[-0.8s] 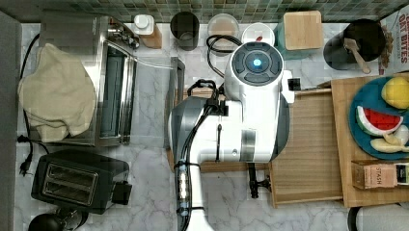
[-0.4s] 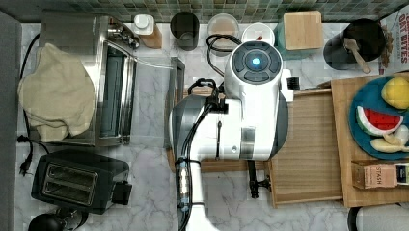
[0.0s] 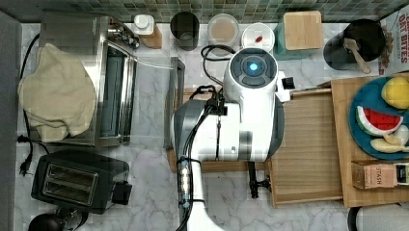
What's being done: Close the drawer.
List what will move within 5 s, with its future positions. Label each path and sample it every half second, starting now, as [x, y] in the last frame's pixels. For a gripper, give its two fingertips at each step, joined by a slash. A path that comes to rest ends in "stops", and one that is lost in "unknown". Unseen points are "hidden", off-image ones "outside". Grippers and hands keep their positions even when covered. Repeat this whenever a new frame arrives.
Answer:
wooden drawer with black handle: [304, 147] [304, 147] [304, 147] [304, 147] [309, 147] [325, 146] [361, 143] [373, 142] stops
gripper: [243, 114]/[237, 110] [236, 123]/[231, 121] [230, 135]/[226, 134] [235, 143]/[230, 143] [246, 136]/[241, 137] [265, 135]/[260, 136] [303, 131]/[299, 132] [318, 131]/[313, 132] stops

